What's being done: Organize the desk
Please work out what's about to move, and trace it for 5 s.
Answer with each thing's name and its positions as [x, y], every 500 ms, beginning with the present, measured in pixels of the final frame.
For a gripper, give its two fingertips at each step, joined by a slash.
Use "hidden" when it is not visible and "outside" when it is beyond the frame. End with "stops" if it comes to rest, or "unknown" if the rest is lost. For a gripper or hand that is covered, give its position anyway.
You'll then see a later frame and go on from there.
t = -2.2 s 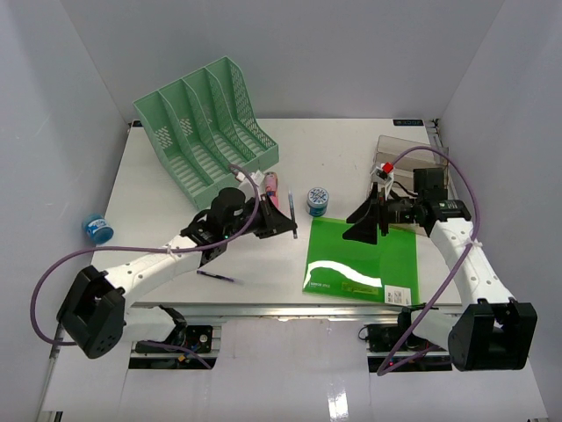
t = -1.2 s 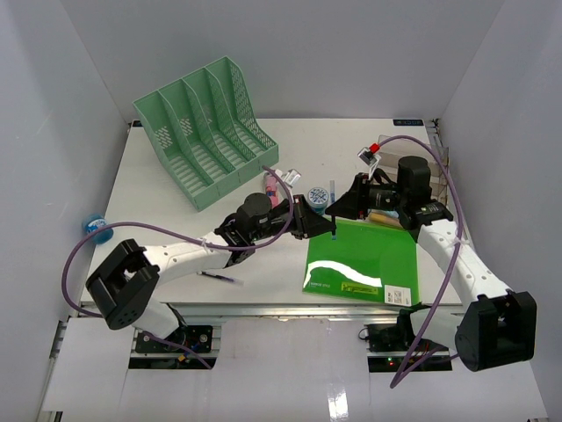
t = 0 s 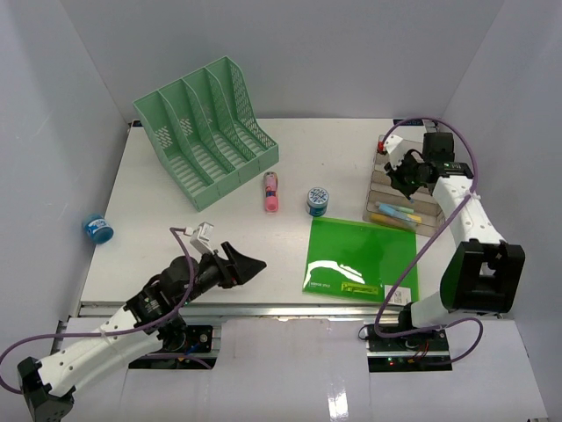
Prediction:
purple pen: hidden [220, 278] [220, 278] [220, 278] [220, 278] [220, 278] [220, 278] [220, 278] [228, 272] [247, 257] [298, 236]
robot's left gripper: [249, 266]/[265, 263] [238, 276]/[255, 268] [229, 282]/[245, 268] [216, 295]/[232, 274] [215, 285]/[233, 266] [218, 275]/[229, 262] [218, 274]/[229, 262] [216, 279]/[224, 271] [219, 276]/[222, 273] [247, 257]/[249, 255] [313, 239]/[314, 239]
robot's right gripper: [392, 185]/[393, 183] [406, 183]/[407, 181] [405, 183]/[408, 177] [398, 188]/[404, 175] [359, 216]/[367, 194] [351, 234]/[356, 213] [351, 236]/[355, 215] [350, 237]/[354, 217] [351, 238]/[355, 217] [340, 247]/[342, 225] [318, 220]/[326, 216]

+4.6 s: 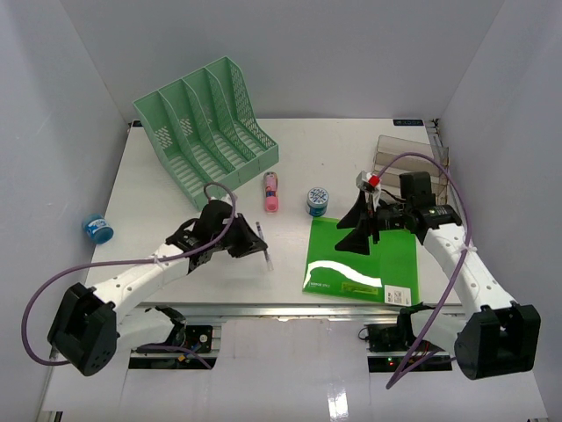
purple pen: [264, 246] [310, 233] [327, 228] [353, 197] [382, 178] [388, 186] [394, 194] [394, 196] hidden hidden hidden
blue jar with patterned lid: [317, 201] [317, 201] [317, 201] [317, 201] [317, 201] [317, 201] [317, 201] [317, 201] [317, 201] [317, 201] [340, 180]
robot's left gripper: [264, 247]/[266, 246] [320, 235]/[321, 236] [327, 228]/[329, 228] [315, 228]/[331, 236] [272, 238]/[291, 253] [265, 244]/[285, 258] [255, 247]/[274, 259] [255, 260]/[271, 266] [256, 264]/[272, 267] [255, 264]/[270, 267] [252, 266]/[267, 269]
robot's right gripper: [334, 245]/[336, 226] [317, 216]/[326, 213] [320, 212]/[321, 211] [336, 189]/[337, 188] [379, 166]/[381, 165] [390, 166]/[393, 162] [385, 176]/[394, 163] [342, 192]/[352, 173] [308, 198]/[326, 187] [304, 204]/[325, 193] [310, 204]/[326, 194]

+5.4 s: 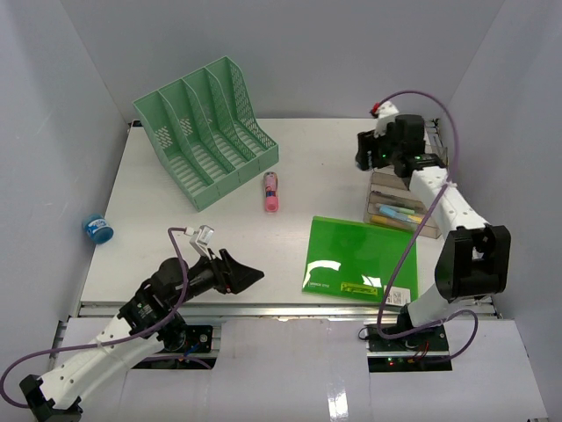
blue jar with patterned lid: [365, 157] [397, 156] [401, 160] [409, 164] [413, 169] [412, 169] [412, 168] [412, 167] [413, 161] [412, 160] [410, 165]
robot's left gripper: [249, 270]/[263, 273] [248, 273]/[262, 275] [247, 273]/[262, 275] [245, 274]/[260, 275] [227, 259]/[248, 251] [213, 255]/[235, 243] [210, 262]/[231, 248] stops
robot's right gripper: [357, 158]/[377, 152] [392, 157]/[412, 159] [393, 155]/[412, 159] [404, 157]/[424, 161] [400, 157]/[424, 161] [400, 158]/[426, 159] [400, 166]/[426, 168] [403, 168]/[423, 169] [405, 164]/[425, 164] stops

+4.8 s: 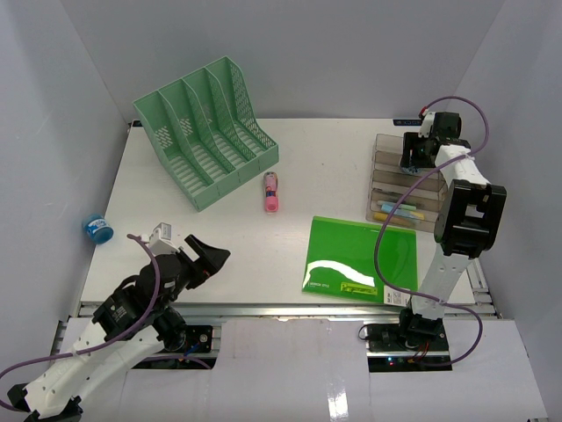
blue jar with patterned lid: [97, 229] [97, 229] [97, 229] [97, 229] hidden hidden hidden hidden hidden [144, 221] [207, 217]
robot's left gripper: [208, 264]/[228, 251] [209, 264]/[228, 251] [203, 263]/[226, 249] [176, 241]/[203, 224] [126, 241]/[144, 217] [99, 245]/[120, 222] [88, 239]/[111, 221] [90, 239]/[111, 223] [96, 235]/[114, 223] [128, 226]/[142, 211] [204, 224]/[214, 219]
robot's right gripper: [403, 164]/[423, 165] [400, 163]/[427, 164] [392, 163]/[417, 162] [371, 189]/[390, 177] [361, 203]/[374, 187] [359, 209]/[371, 192] [358, 210]/[370, 194] [358, 209]/[371, 195] [358, 209]/[371, 195] [355, 221]/[362, 202] [323, 247]/[321, 227]

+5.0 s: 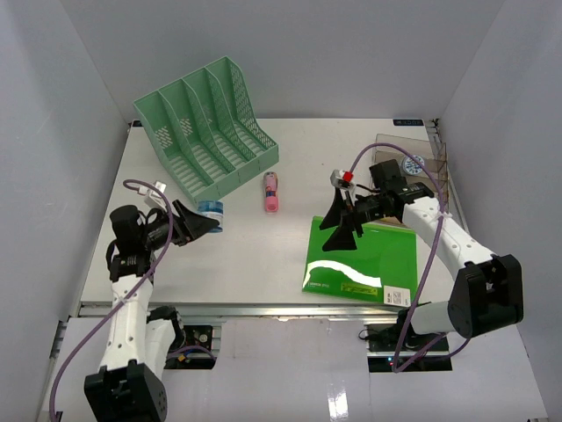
blue jar with patterned lid: [211, 216] [240, 230] [270, 235] [274, 231] [278, 226] [315, 198] [357, 158] [373, 152] [382, 155] [384, 159] [386, 161]
robot's left gripper: [207, 225]/[217, 221] [236, 235]/[242, 240] [265, 239]/[273, 245] [272, 230]/[280, 237] [273, 228]/[281, 235] [263, 227]/[275, 240] [248, 236]/[265, 248] stops
robot's right gripper: [321, 247]/[319, 228] [294, 214]/[303, 209] [277, 206]/[286, 208] [269, 220]/[277, 219] [272, 220]/[278, 218] [310, 198]/[316, 193] [353, 151]/[372, 142] [382, 146]/[402, 138] [380, 153]/[399, 145] [377, 159]/[396, 150] [376, 153]/[400, 142]

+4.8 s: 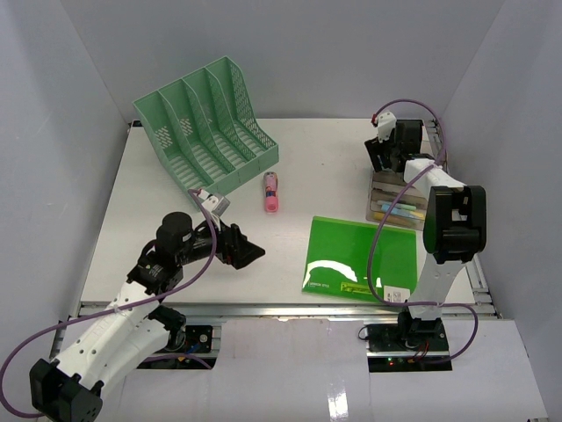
robot's left gripper: [248, 238]/[264, 250] [246, 237]/[263, 250] [235, 233]/[254, 246] stops
robot's right gripper: [376, 161]/[397, 151] [363, 145]/[386, 132] [268, 195]/[287, 185] [260, 198]/[281, 194] [266, 195]/[278, 192] [318, 174]/[328, 165] [409, 154]/[420, 144] [442, 153]/[454, 145] [427, 144]/[436, 133] [415, 148]/[419, 136] [415, 148]/[422, 128]

